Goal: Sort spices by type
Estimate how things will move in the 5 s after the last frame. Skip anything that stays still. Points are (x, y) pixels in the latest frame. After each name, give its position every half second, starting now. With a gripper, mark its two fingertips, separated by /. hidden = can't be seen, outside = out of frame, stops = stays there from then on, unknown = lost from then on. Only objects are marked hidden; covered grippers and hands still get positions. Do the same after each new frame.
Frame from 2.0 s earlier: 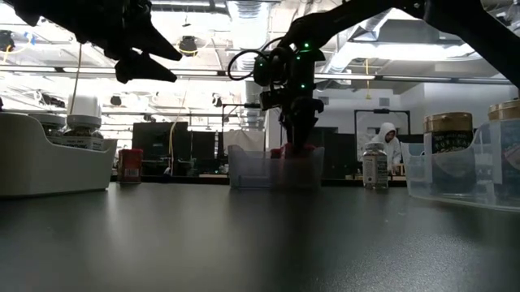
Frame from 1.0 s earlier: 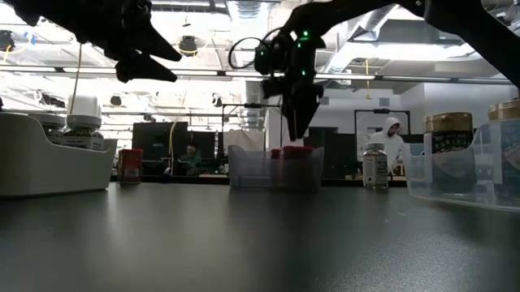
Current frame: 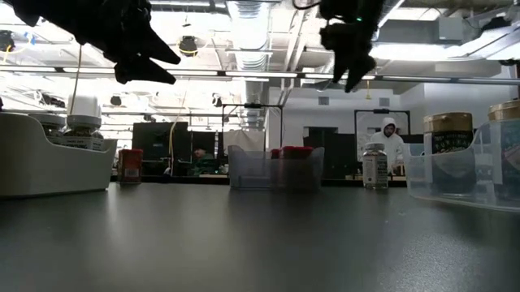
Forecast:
robot's left gripper: (177, 79)/(181, 62) (178, 84)/(184, 70) (172, 75)/(184, 63) (160, 59)/(171, 51) (141, 76)/(150, 75) (118, 112)/(132, 116) (118, 126)/(142, 130) (120, 128)/(145, 131) (116, 142)/(141, 144) stops
robot's right gripper: (334, 81)/(347, 91) (377, 89)/(396, 100) (398, 109)/(417, 117) (388, 108)/(407, 116) (385, 107)/(403, 115) stops

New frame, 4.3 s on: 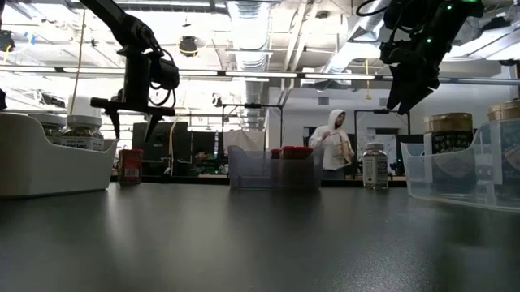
red spice tin: (130, 166) (130, 166) (130, 166) (130, 166) (132, 166) (134, 166) (139, 165) (159, 150) (200, 113) (241, 75) (245, 95)
robot's left gripper: (120, 143)/(144, 144) (118, 143)/(143, 144) (116, 142)/(146, 144) (116, 147)/(146, 150) (117, 160)/(147, 164) (121, 162)/(145, 164) (128, 163)/(146, 164) (145, 164)/(158, 163) (186, 136)/(192, 134) (237, 75)/(241, 72) (253, 103)/(254, 100)

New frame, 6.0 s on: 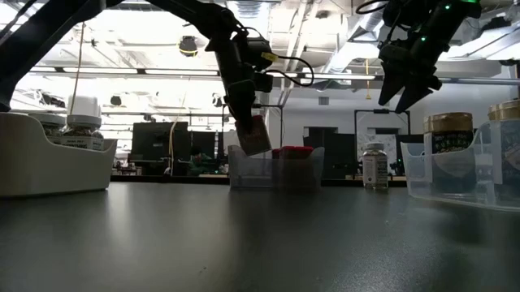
red spice tin: (253, 135) (253, 139) (253, 145) (249, 161) (251, 166) stops
robot's left gripper: (250, 134)/(251, 133) (246, 142)/(246, 141) (246, 152)/(247, 152) (246, 157)/(248, 157) (250, 156)/(252, 156) (254, 155)/(256, 155) (255, 154)/(256, 155) (253, 154)/(255, 155) (249, 154)/(252, 156) (251, 154)/(253, 156) (251, 144)/(254, 145)

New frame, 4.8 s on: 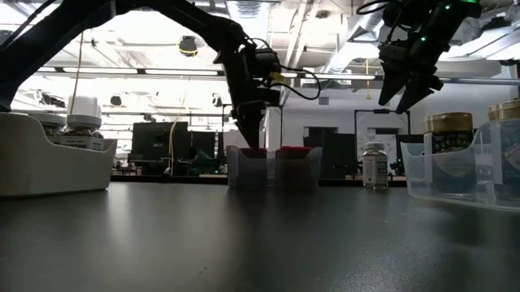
robot's left gripper: (254, 147)/(257, 148) (245, 131)/(249, 129) (262, 84)/(269, 76) (229, 93)/(242, 81) (201, 57)/(208, 44) (157, 51)/(155, 32) (148, 56)/(143, 38) (144, 60)/(138, 44) (141, 62)/(141, 42) stops
robot's right gripper: (379, 104)/(397, 113) (379, 104)/(397, 113) (381, 105)/(399, 114) (393, 110)/(410, 117) (382, 71)/(401, 85) (368, 52)/(395, 66) (426, 27)/(461, 42) outside outside outside outside

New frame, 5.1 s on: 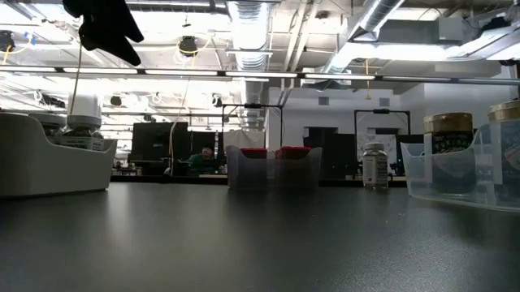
bagel sesame seasoning jar: hidden hidden hidden (505, 19) (452, 51) (363, 102) (274, 154) stops
robot's left gripper: (141, 62)/(142, 42) (141, 62)/(143, 42) (142, 62)/(142, 43) (145, 58)/(138, 43) (147, 57)/(136, 45) (144, 60)/(134, 48) (144, 60)/(134, 49) (144, 60)/(134, 49) (144, 60)/(134, 49) (145, 59)/(134, 48) (182, 60)/(169, 43)
robot's right gripper: outside outside outside outside (382, 6)/(396, 35) (298, 98)/(313, 108) (276, 131)/(295, 138) (272, 135)/(292, 142) (263, 135)/(288, 144) (279, 67)/(299, 82) (332, 9)/(337, 28)

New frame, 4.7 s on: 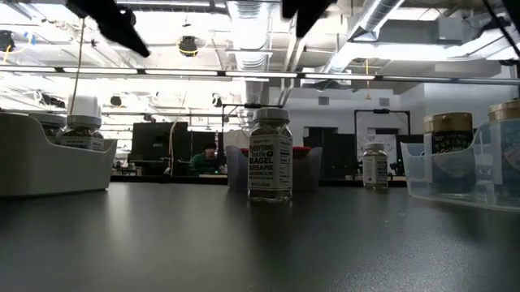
bagel sesame seasoning jar: (270, 155) (270, 155) (269, 155) (269, 155) (264, 154) (263, 155) (263, 155) (263, 155) (262, 155) (251, 142) (214, 92)
robot's left gripper: (150, 54)/(138, 40) (209, 61)/(201, 43) (269, 83)/(257, 74) (290, 117)/(269, 109) (281, 137)/(258, 133) (277, 166)/(259, 163) (277, 159)/(261, 155) (280, 150)/(265, 144) (281, 155)/(269, 151) (264, 148)/(254, 142) (203, 92)/(193, 81)
robot's right gripper: (291, 25)/(304, 42) (358, 8)/(359, 32) (418, 31)/(410, 64) (432, 31)/(421, 64) (429, 33)/(419, 65) (429, 35)/(420, 66) (429, 38)/(420, 68) (428, 37)/(420, 68) (428, 37)/(420, 68) (426, 39)/(419, 69) (409, 34)/(404, 65)

